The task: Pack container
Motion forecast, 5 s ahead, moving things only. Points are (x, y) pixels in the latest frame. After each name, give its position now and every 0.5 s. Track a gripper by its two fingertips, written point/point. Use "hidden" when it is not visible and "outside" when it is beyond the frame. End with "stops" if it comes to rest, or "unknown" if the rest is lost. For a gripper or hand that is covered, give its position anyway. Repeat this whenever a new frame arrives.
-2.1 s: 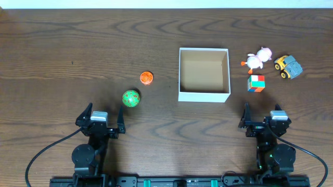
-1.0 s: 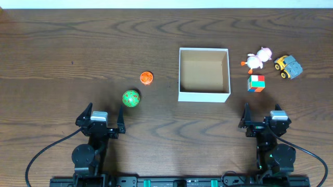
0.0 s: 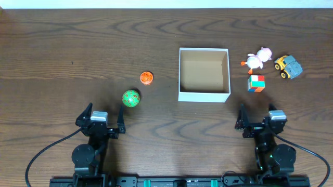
robot's right gripper: (241, 104)/(268, 103) (246, 102)/(278, 97) (246, 80)/(277, 78) (257, 76)/(286, 80) (253, 77)/(280, 81) (252, 74)/(278, 78) (254, 73)/(279, 77) (258, 61)/(284, 66) (289, 44)/(321, 40) (280, 63)/(306, 52) (285, 73)/(307, 61)

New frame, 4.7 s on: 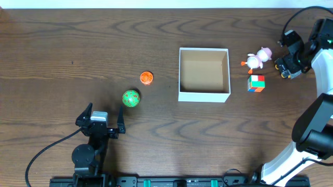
yellow and gray toy truck: (288, 67) (288, 67) (288, 67) (288, 67) (288, 67) (288, 67) (288, 67) (289, 66) (289, 65) (289, 64) (285, 59)
robot's right gripper: (280, 67)/(303, 55) (284, 75)/(306, 64) (285, 73)/(305, 63) (282, 76)/(302, 65) (282, 76)/(301, 66) (281, 73)/(303, 64) (281, 72)/(301, 64) (283, 70)/(300, 63) (283, 69)/(300, 63) (282, 65)/(295, 62) (283, 64)/(294, 62)

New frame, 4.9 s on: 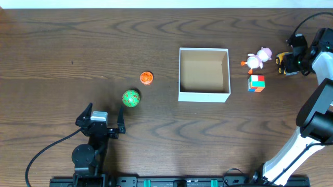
yellow and gray toy truck: (288, 63) (271, 41) (243, 28) (209, 46) (202, 61) (201, 70) (200, 76) stops
robot's right gripper: (283, 64)/(294, 62) (280, 49)/(292, 47) (231, 28)/(242, 22) (198, 54)/(207, 46) (197, 62)/(205, 55) (197, 70)/(206, 63) (197, 74)/(207, 66) (198, 71)/(210, 61) (210, 37)/(235, 23) (263, 59)/(294, 60) (250, 80)/(275, 82)

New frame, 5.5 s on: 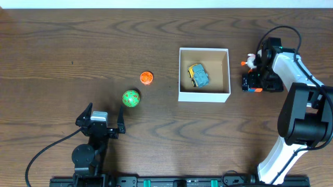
multicolored puzzle cube: (256, 84) (256, 84) (258, 84) (261, 79) (243, 70) (225, 61) (215, 57) (216, 66) stops
robot's right gripper: (245, 90)/(269, 91) (248, 85)/(267, 85) (251, 84)/(264, 85) (255, 78)/(266, 78) (224, 47)/(236, 43) (207, 51)/(218, 46) (207, 59)/(219, 53) (207, 68)/(220, 62) (207, 58)/(224, 51) (238, 31)/(267, 30) (245, 50)/(268, 57)

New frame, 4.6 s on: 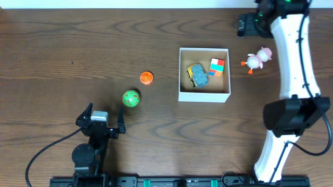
pink and white toy duck: (258, 59) (258, 59) (258, 59) (258, 59) (259, 60) (271, 40) (246, 25) (214, 40) (213, 51) (209, 57) (212, 69)
robot's right gripper: (245, 32)/(274, 34) (244, 51)/(267, 59) (245, 51)/(265, 63) (249, 59)/(264, 69) (254, 62)/(259, 66) (268, 40)/(269, 41) (238, 27)/(243, 27) (214, 46)/(220, 44) (213, 57)/(219, 54) (208, 60)/(213, 57) (205, 63)/(216, 55)

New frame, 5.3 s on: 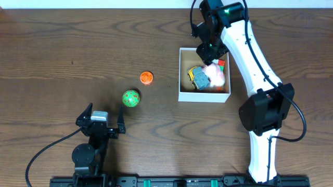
pink and white toy duck: (214, 76) (212, 84) stops
robot's left gripper: (92, 104)/(121, 107) (92, 104)/(121, 107) (92, 104)/(121, 107) (92, 104)/(121, 107) (92, 104)/(121, 107) (92, 104)/(121, 107) (92, 104)/(121, 107) (92, 104)/(121, 107) (100, 104)/(127, 110) (108, 86)/(134, 93) (104, 97)/(128, 95)
robot's right gripper: (205, 62)/(217, 53) (202, 50)/(221, 39) (179, 48)/(201, 40) (186, 45)/(214, 37) (252, 41)/(281, 46) (243, 58)/(268, 62) (246, 59)/(272, 60) (253, 63)/(278, 66) stops

